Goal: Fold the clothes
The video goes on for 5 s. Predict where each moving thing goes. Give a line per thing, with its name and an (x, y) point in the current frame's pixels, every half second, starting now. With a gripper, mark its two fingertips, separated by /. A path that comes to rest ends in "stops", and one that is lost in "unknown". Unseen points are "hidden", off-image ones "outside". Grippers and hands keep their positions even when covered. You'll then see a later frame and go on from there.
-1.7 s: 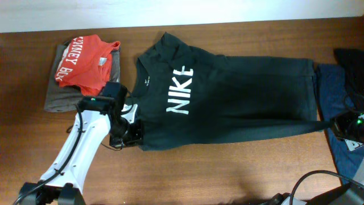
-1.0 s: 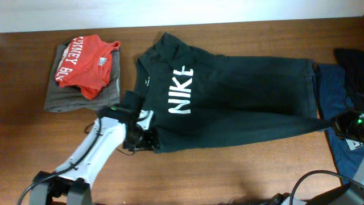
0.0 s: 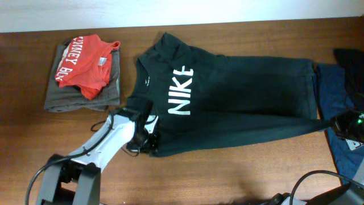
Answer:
dark green Nike T-shirt: (217, 99) (217, 96) (217, 96) (217, 96) (216, 97) (215, 98) (214, 99) (212, 100) (211, 103) (210, 106) (210, 106)
robot's left gripper: (153, 151)/(153, 151) (151, 141)/(153, 141) (144, 142)/(157, 144) (156, 135)/(166, 140) (164, 141)/(172, 147) (164, 148)/(164, 148) (167, 156)/(172, 159) (175, 156)/(180, 161) (177, 156)/(178, 157) (177, 165)/(177, 165) (177, 156)/(177, 156)

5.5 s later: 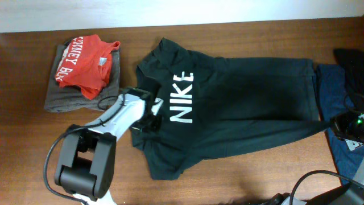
dark green Nike T-shirt: (212, 105) (212, 100) (212, 101) (212, 101) (211, 101) (211, 101) (212, 101) (216, 103) (220, 105) (221, 107) (219, 103)
robot's left gripper: (150, 130)/(150, 130) (142, 101)/(142, 101) (138, 101)/(140, 101) (165, 148)/(170, 150) (171, 159)/(176, 164) (140, 149)/(159, 147) (146, 160)/(162, 157) (152, 167)/(152, 167) (152, 159)/(152, 159) (149, 163)/(149, 163) (145, 147)/(145, 147)
robot's right gripper: (332, 125)/(332, 125) (332, 125)/(332, 125) (332, 125)/(332, 125) (332, 125)/(332, 125) (332, 125)/(332, 125) (332, 125)/(332, 125) (332, 125)/(332, 126) (331, 126)/(331, 126) (329, 143)/(329, 144) (330, 150)/(330, 151) (323, 124)/(323, 125)

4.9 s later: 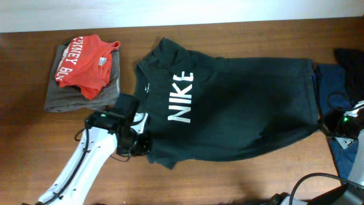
dark green Nike T-shirt: (218, 105) (220, 94) (219, 96) (218, 98) (217, 100) (216, 100) (215, 100) (215, 101) (212, 102) stops
robot's left gripper: (149, 151)/(149, 151) (139, 130)/(139, 130) (139, 134)/(139, 134) (139, 156)/(139, 156) (136, 148)/(145, 147) (153, 155)/(165, 158) (152, 153)/(165, 158) (162, 158)/(163, 159) (161, 160)/(161, 160) (159, 165)/(159, 165) (165, 145)/(165, 145)
robot's right gripper: (320, 126)/(320, 127) (327, 116)/(327, 116) (319, 115)/(319, 116) (313, 124)/(313, 124) (314, 123)/(314, 123) (314, 122)/(314, 123) (315, 122)/(315, 122) (315, 122)/(315, 122) (314, 123)/(315, 123) (324, 117)/(324, 117) (327, 113)/(328, 114)

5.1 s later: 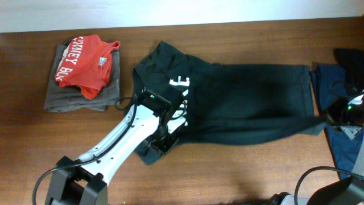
dark green Nike T-shirt: (212, 102) (216, 111) (218, 108) (217, 103) (216, 100) (214, 98) stops
robot's left gripper: (161, 150)/(161, 150) (161, 160)/(161, 160) (165, 141)/(165, 141) (164, 117)/(164, 117) (161, 114)/(161, 114) (150, 112)/(150, 112) (145, 109)/(154, 114) (135, 123)/(149, 128) (149, 136)/(157, 139) (149, 134)/(151, 135) (149, 138)/(157, 142)
robot's right gripper: (325, 122)/(325, 122) (318, 149)/(318, 150) (317, 138)/(317, 138) (311, 125)/(311, 125) (311, 117)/(311, 117) (312, 116)/(312, 116) (306, 106)/(312, 114) (301, 116)/(310, 128) stops

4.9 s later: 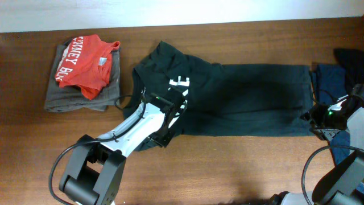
robot's left gripper: (152, 137)/(159, 141) (150, 141)/(150, 141) (151, 115)/(151, 115) (144, 93)/(144, 93) (150, 79)/(150, 79) (151, 72)/(151, 72) (137, 75)/(160, 86) (131, 110)/(144, 112) (135, 122)/(135, 122) (126, 123)/(140, 123) (121, 117)/(132, 116)

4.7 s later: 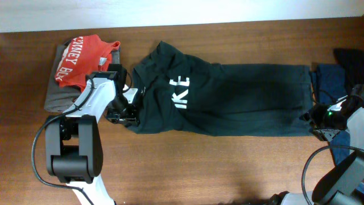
robot's left gripper: (127, 123)/(138, 123) (128, 112)/(140, 112) (131, 128)/(131, 128) (124, 126)/(124, 126) (124, 126)/(124, 126) (124, 126)/(124, 126) (124, 126)/(124, 126) (124, 127)/(124, 127) (124, 126)/(124, 126) (124, 126)/(124, 126) (120, 124)/(125, 124)
robot's right gripper: (300, 118)/(309, 129) (300, 117)/(309, 129) (301, 119)/(308, 128) (302, 116)/(307, 121) (297, 116)/(303, 123) (300, 113)/(301, 114) (299, 113)/(304, 120) (298, 118)/(298, 118) (306, 104)/(306, 104) (305, 102)/(308, 105) (286, 103)/(290, 108)

